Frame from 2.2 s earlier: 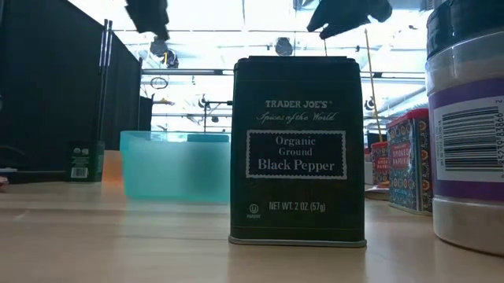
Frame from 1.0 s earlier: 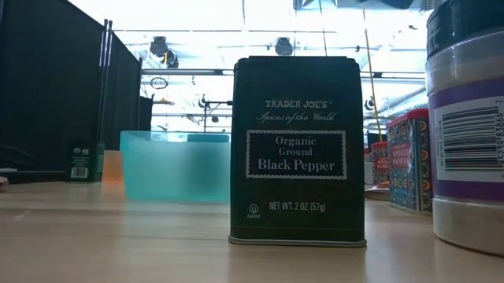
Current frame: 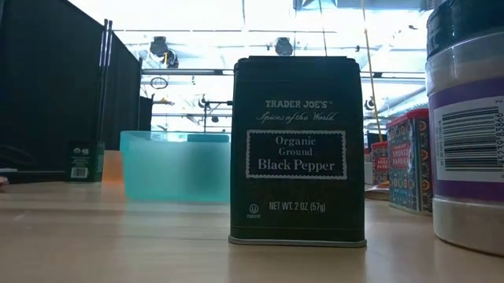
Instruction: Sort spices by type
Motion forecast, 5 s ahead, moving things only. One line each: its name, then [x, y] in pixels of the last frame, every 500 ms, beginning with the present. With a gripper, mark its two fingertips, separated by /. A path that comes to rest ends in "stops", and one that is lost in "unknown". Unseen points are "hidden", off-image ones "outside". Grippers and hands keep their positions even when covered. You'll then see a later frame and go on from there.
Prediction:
purple-labeled spice jar: [474, 126] [474, 126] [474, 126] [478, 125] [463, 76] [387, 47] [300, 77] hidden hidden hidden hidden
robot's right gripper: outside outside/[439, 42] outside/[427, 68] outside/[441, 70] outside/[460, 40] outside/[350, 14] [287, 66]/[294, 74] [289, 110]/[296, 114] [289, 126]/[295, 128] [302, 130]/[304, 129] [300, 132]/[304, 132]

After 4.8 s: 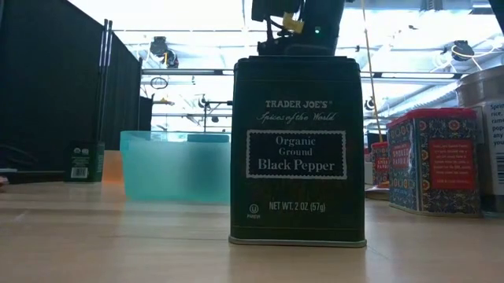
robot's right gripper: [298, 130]/[302, 130] [301, 130]/[306, 131] [304, 108]/[310, 111] [317, 39]/[320, 48] [360, 5]/[346, 18] [362, 4]/[353, 19] [354, 15]/[358, 33] [372, 56]/[382, 68] [391, 100]/[405, 104] [375, 105]/[386, 111] [379, 108]/[399, 114]

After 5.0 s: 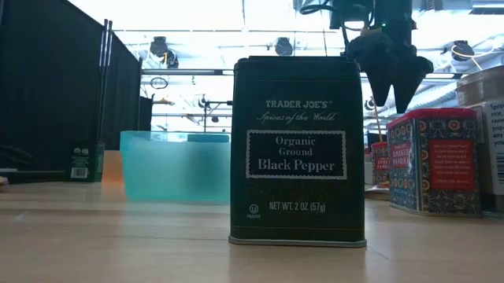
red smoked paprika tin: [385, 165] [385, 165] [385, 165] [384, 156] [376, 111] [388, 100] [407, 115] [402, 120] hidden hidden hidden
robot's right gripper: [379, 108]/[399, 114] [383, 130]/[404, 135] [377, 151]/[399, 156] [383, 168]/[397, 170] [369, 116]/[382, 121] [368, 101]/[381, 104] [392, 113]/[406, 111] [385, 118]/[399, 118] [393, 142]/[407, 142] [392, 153]/[407, 153] [387, 153]/[405, 153]

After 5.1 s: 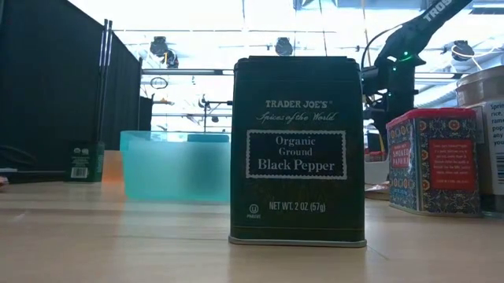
robot's left gripper: outside outside outside outside outside outside [120, 26]/[120, 13] outside outside outside outside
robot's right gripper: [388, 153]/[405, 153] [386, 152]/[408, 153] [371, 105]/[391, 108] [348, 32]/[355, 49] [358, 15]/[356, 38] [353, 22]/[349, 42] [337, 10]/[332, 23] [331, 15]/[330, 22] [323, 31]/[323, 34] [319, 20]/[320, 26] [320, 20]/[320, 26]

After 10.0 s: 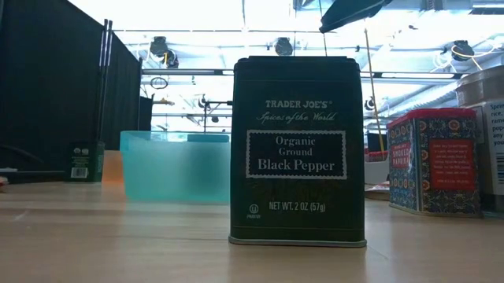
clear jar of brown spice: hidden hidden hidden hidden hidden [118, 77] [128, 99] [122, 119] [116, 137] [115, 147] [117, 151]
robot's left gripper: outside outside outside outside [54, 44]/[56, 35] [115, 72]/[128, 74] [122, 99]/[138, 101] [108, 113]/[126, 116] [111, 128]/[129, 129] [110, 138]/[128, 138] [114, 144]/[132, 145]
robot's right gripper: [321, 25]/[321, 31] [320, 25]/[321, 30] [320, 25]/[321, 30] [320, 25]/[321, 30] [322, 26]/[321, 31] [327, 34]/[325, 36] [331, 39]/[330, 42] [334, 52]/[333, 53] stops

